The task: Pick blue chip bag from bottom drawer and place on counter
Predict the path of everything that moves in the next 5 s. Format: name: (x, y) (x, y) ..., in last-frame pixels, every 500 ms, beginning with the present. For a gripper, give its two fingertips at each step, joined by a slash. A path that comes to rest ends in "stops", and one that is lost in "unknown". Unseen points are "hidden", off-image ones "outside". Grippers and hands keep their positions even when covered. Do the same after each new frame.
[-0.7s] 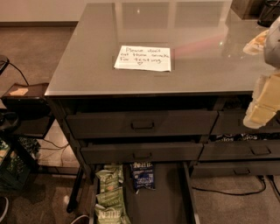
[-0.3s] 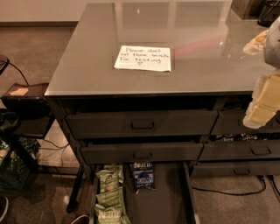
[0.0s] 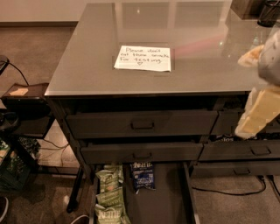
robot gripper: (239, 62)/(238, 134) (213, 94)/(209, 159) (195, 116)/(190, 177) (182, 133)/(177, 191) (175, 144)/(172, 199) (167, 152)/(164, 201) (163, 159)/(159, 205) (161, 164)/(157, 208) (161, 167)/(158, 208) (159, 169)/(154, 208) (158, 171)/(153, 208)

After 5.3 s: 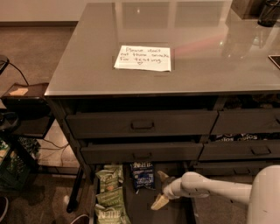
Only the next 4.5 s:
robot gripper: (158, 172)/(152, 209) (158, 170)/(151, 205) (157, 167)/(149, 200) (157, 165)/(148, 196) (156, 164)/(147, 194) (156, 164)/(146, 192) (154, 165)/(145, 189) (150, 170)/(146, 185) (148, 175)/(147, 181) (153, 178)/(152, 184)

